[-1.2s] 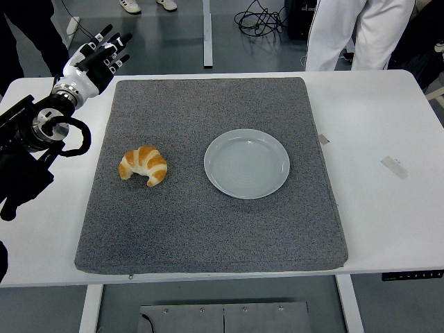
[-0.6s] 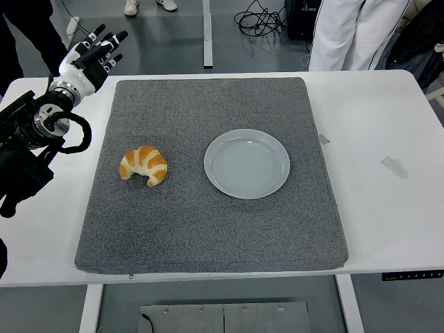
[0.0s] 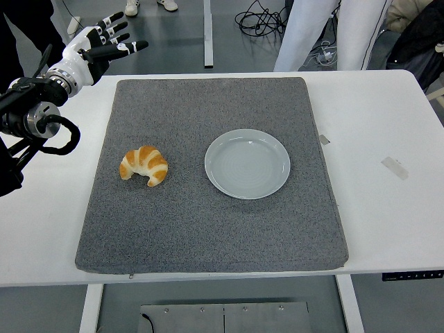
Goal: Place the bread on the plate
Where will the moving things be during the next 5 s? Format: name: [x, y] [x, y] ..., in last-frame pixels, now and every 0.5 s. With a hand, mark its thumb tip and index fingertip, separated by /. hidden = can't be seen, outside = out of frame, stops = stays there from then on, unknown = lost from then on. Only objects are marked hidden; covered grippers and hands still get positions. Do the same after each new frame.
croissant bread: [144, 164] [144, 164] [144, 164] [144, 164] [144, 164] [144, 164] [141, 159] [133, 118] [140, 88] [187, 101] [235, 129]
white and black robot hand: [147, 44]/[123, 14] [139, 102]/[128, 49] [131, 150]/[136, 93] [134, 174]/[146, 120] [140, 177]/[151, 125] [145, 179]/[156, 128] [145, 173]/[155, 138] [137, 131]/[147, 104] [144, 101]/[155, 73] [189, 113]/[204, 88] [236, 140]/[253, 118]

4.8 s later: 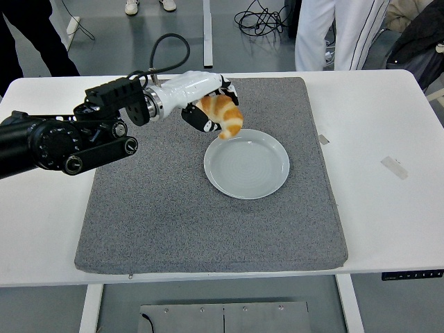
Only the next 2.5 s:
croissant bread: [219, 115] [253, 144] [246, 160] [243, 162] stops
white and black robot hand: [221, 127]/[237, 104] [252, 154]/[271, 134] [245, 170]/[263, 150] [241, 172]/[259, 152] [241, 175]/[269, 137] [238, 138]/[260, 87]

